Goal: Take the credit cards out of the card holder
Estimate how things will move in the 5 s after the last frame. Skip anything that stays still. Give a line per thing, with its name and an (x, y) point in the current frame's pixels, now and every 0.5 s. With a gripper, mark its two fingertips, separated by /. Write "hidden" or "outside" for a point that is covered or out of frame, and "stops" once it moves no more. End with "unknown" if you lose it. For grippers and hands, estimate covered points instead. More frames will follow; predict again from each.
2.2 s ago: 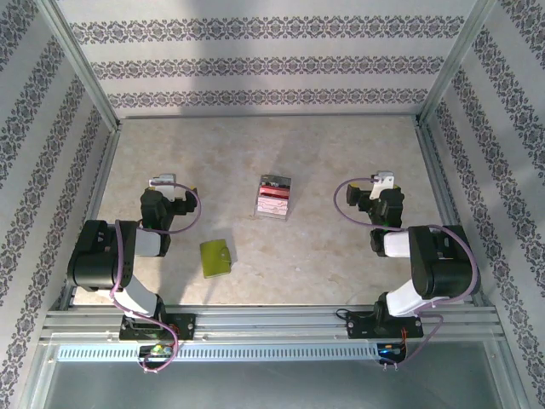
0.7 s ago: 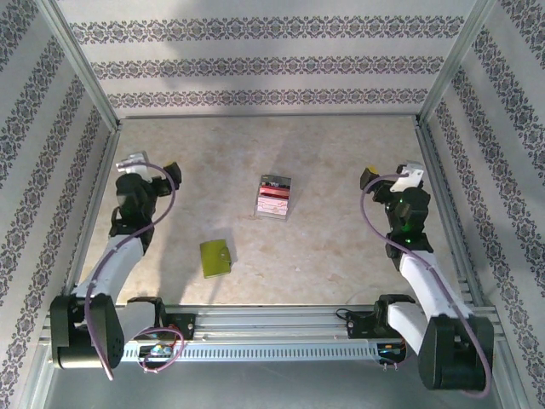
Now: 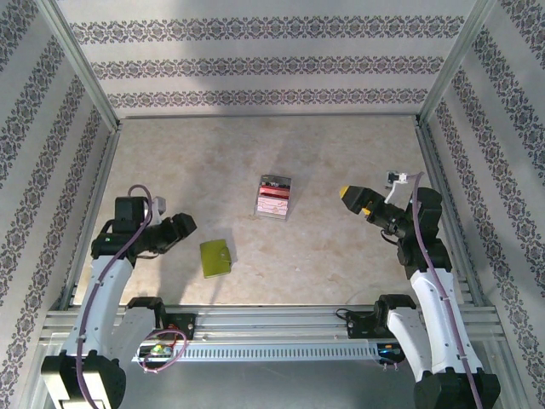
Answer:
green card holder wallet: (215, 258) (215, 258) (215, 258) (215, 258) (223, 248) (241, 219) (256, 200) (261, 200) (268, 193) (277, 178) (287, 160)
robot's left gripper: (181, 236)/(196, 226) (192, 265)/(204, 260) (202, 264)/(211, 260) (204, 265)/(209, 262) (215, 255)/(217, 254) (231, 218)/(231, 218) (245, 205)/(246, 205) (250, 206)/(250, 206) (244, 205)/(252, 201) (235, 185)/(250, 186) (265, 165)/(273, 169)
robot's right gripper: (341, 190)/(355, 197) (332, 195)/(343, 201) (328, 196)/(341, 200) (327, 197)/(340, 202) (320, 200)/(333, 205) (296, 209)/(306, 212) (275, 214)/(284, 215) (269, 211)/(274, 211) (273, 210)/(273, 210) (304, 178)/(304, 178) (297, 177)/(297, 177)

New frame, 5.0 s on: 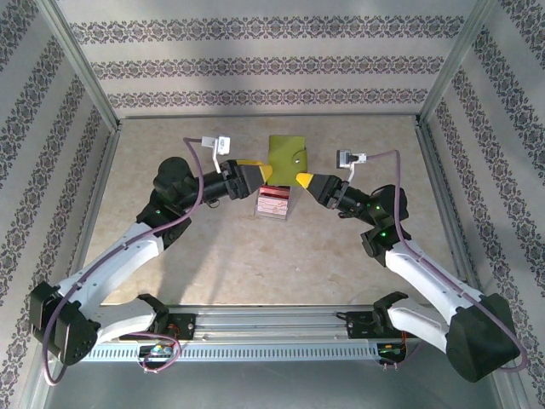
green card holder wallet: (287, 160) (281, 163) (274, 167) (268, 182) (268, 203) (271, 206) stops
robot's left gripper: (264, 165)/(272, 169) (274, 167)/(277, 169) (275, 167)/(276, 168) (260, 187)/(263, 188) (264, 208)/(267, 209) stops
robot's right gripper: (298, 176)/(298, 176) (292, 179)/(292, 179) (291, 179)/(291, 179) (300, 187)/(306, 189) (285, 203)/(294, 207) (278, 206)/(288, 209) (275, 207)/(284, 210) (278, 210)/(281, 210) (280, 211)/(280, 211) (283, 211)/(283, 211) (286, 210)/(286, 210)

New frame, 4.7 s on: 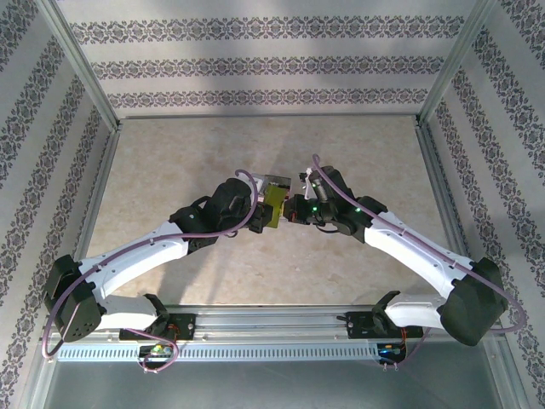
green card holder wallet: (274, 206) (275, 206) (274, 204) (273, 204) (272, 205) (270, 206) (269, 207) (270, 207) (265, 198) (259, 186) (260, 183)
robot's left gripper: (268, 208)/(271, 210) (269, 209)/(272, 210) (267, 206)/(271, 207) (267, 206)/(271, 207) (267, 206)/(270, 207) (264, 209)/(268, 210) (264, 209)/(268, 211) (265, 210)/(268, 211) (261, 207)/(264, 208) (246, 187)/(248, 187) (255, 186)/(256, 186)
robot's right gripper: (285, 210)/(285, 210) (288, 211)/(288, 211) (302, 213)/(307, 215) (281, 206)/(291, 208) (277, 202)/(286, 204) (278, 207)/(281, 208) (276, 207)/(278, 208) (281, 209)/(281, 209) (294, 208)/(295, 208) (299, 193)/(310, 190) (280, 188)/(288, 186)

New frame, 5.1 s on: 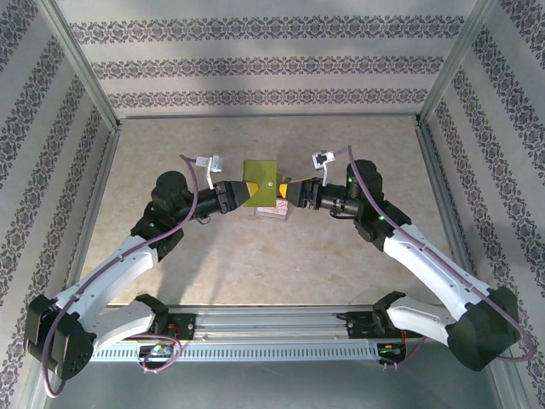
green card holder wallet: (261, 183) (266, 181) (267, 180) (268, 178) (270, 179) (271, 179) (273, 179) (274, 179) (272, 187) (270, 197) (265, 201)
robot's left gripper: (256, 187)/(257, 187) (260, 184)/(261, 184) (262, 183)/(262, 183) (264, 182)/(264, 182) (264, 182)/(265, 182) (265, 182)/(265, 182) (267, 182)/(267, 182) (268, 182)/(268, 182) (265, 189)/(269, 187) (264, 191)/(270, 189) (264, 195)/(274, 196)
robot's right gripper: (281, 187)/(289, 185) (281, 190)/(286, 189) (282, 189)/(285, 190) (282, 187)/(283, 187) (285, 189)/(285, 189) (289, 185)/(290, 185) (285, 187)/(286, 187) (284, 186)/(285, 187) (287, 192)/(287, 192) (286, 199)/(286, 199) (282, 203)/(282, 203)

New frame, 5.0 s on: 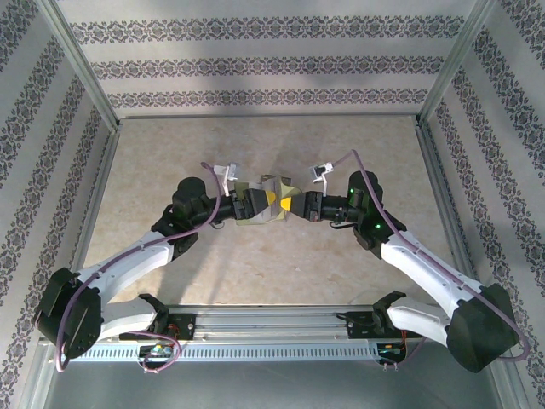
green card holder wallet: (265, 201) (265, 202) (265, 202) (267, 204) (267, 205) (267, 205) (273, 201) (283, 188) (285, 179) (281, 176) (279, 175)
robot's left gripper: (264, 196)/(275, 197) (264, 198)/(276, 198) (265, 199)/(276, 199) (265, 199)/(272, 198) (265, 200)/(272, 200) (265, 199)/(272, 199) (262, 199)/(275, 198) (241, 185)/(252, 182) (247, 182)/(253, 178) (253, 181)/(257, 179) (254, 180)/(255, 179)
robot's right gripper: (281, 204)/(281, 204) (281, 204)/(281, 204) (280, 204)/(280, 204) (285, 202)/(286, 202) (281, 209)/(287, 208) (272, 218)/(277, 216) (276, 214)/(277, 214) (287, 201)/(287, 201) (288, 192)/(288, 192) (280, 191)/(279, 190) (285, 188)/(285, 188)

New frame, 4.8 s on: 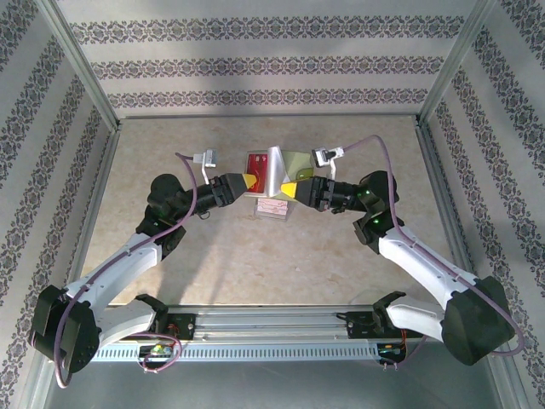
green card holder wallet: (278, 174) (281, 176) (275, 188) (269, 200) (265, 210) (268, 206) (271, 203) stops
robot's left gripper: (254, 180)/(256, 179) (254, 180)/(254, 179) (242, 193)/(243, 193) (242, 209)/(244, 209) (244, 210)/(246, 210) (245, 206)/(247, 206) (252, 205)/(253, 205) stops
robot's right gripper: (282, 188)/(282, 188) (290, 189)/(289, 189) (315, 184)/(319, 187) (259, 197)/(265, 198) (257, 196)/(260, 197) (266, 200)/(270, 203) (270, 197)/(273, 200) (265, 196)/(268, 198) (264, 197)/(267, 199) (270, 196)/(272, 198) (270, 197)/(273, 199)

